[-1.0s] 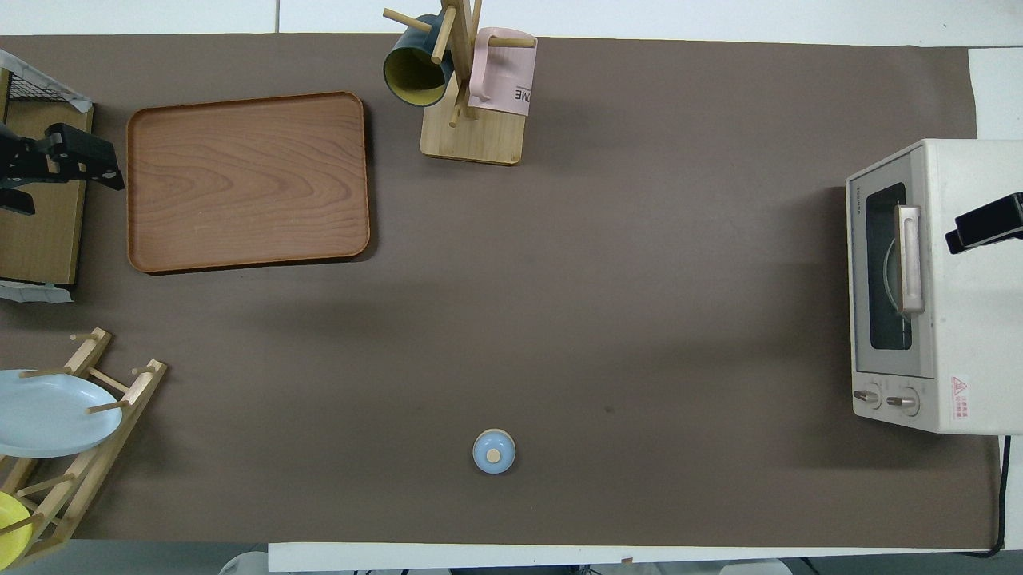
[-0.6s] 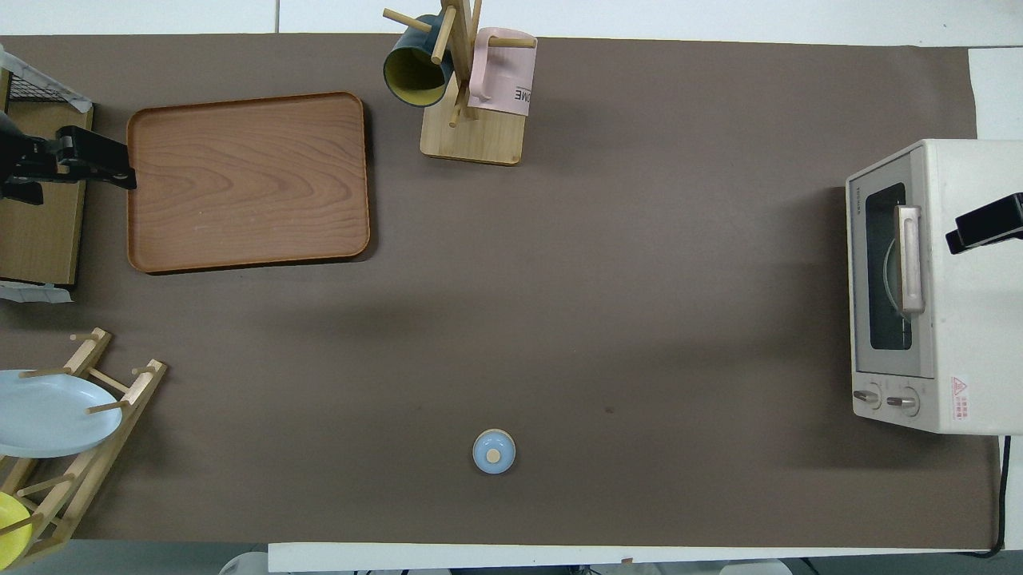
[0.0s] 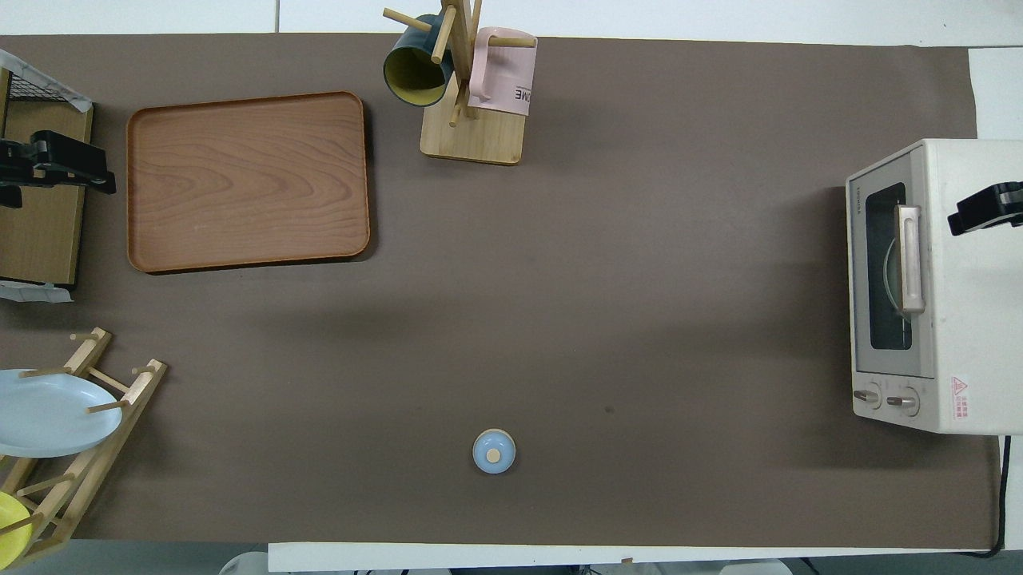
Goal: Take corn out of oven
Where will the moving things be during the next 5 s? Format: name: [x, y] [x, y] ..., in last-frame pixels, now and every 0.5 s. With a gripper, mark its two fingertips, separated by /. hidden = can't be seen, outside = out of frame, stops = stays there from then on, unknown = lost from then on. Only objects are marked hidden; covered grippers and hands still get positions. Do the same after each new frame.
toaster oven door: [889, 265] [889, 265] [888, 265] [847, 265] [806, 273] stops
light green plate: hidden hidden hidden hidden [887, 278] [879, 277] [886, 278] hidden hidden hidden [545, 263]
yellow corn cob: hidden hidden hidden hidden [897, 279] [888, 277] [892, 278] hidden hidden hidden [565, 260]
robot's right gripper: [1017, 211]/[959, 220] [935, 229]/[934, 230] [915, 240]/[914, 240] [818, 231]/[817, 231] [749, 229]/[748, 229] [716, 220]/[713, 221] [817, 233]/[775, 233] [836, 254]/[797, 254] [818, 258]/[814, 259] [663, 239]/[661, 240] [461, 270]/[459, 270]

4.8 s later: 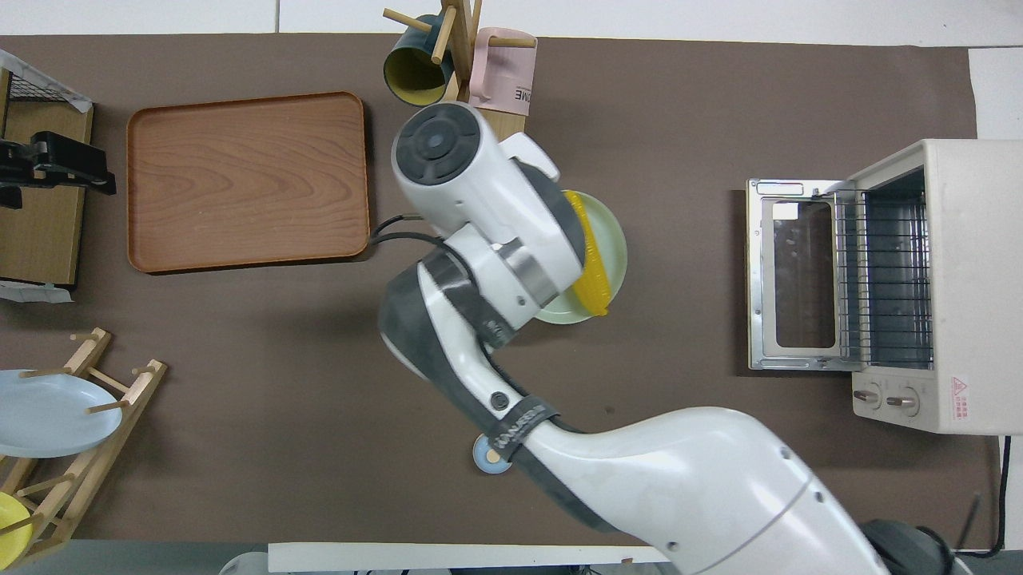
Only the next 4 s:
toaster oven door: [801, 275] [801, 275] [801, 275] [801, 275] [801, 275] [801, 275] [824, 270] [868, 265] [889, 265]
light green plate: [563, 257] [513, 273] [486, 281] [486, 281] [483, 271] [476, 250] [472, 240] stops
yellow corn cob: [585, 254] [529, 270] [497, 280] [499, 280] [491, 269] [402, 225] [249, 174] [224, 169] [229, 168]
robot's left gripper: [102, 183]/[14, 197] [102, 183]/[14, 197] [196, 223]/[120, 236] [457, 257]/[400, 279] [515, 268]/[471, 285] [422, 208]/[391, 219] [238, 163]/[204, 166] [215, 153]/[151, 157] [79, 216]/outside
robot's right gripper: [503, 253]/[501, 253] [437, 270]/[433, 269] [461, 235]/[430, 227] [663, 225]/[651, 224] [730, 260]/[729, 260] [745, 259]/[744, 259] [760, 250]/[759, 251] [853, 233]/[852, 234] [923, 229]/[892, 233]

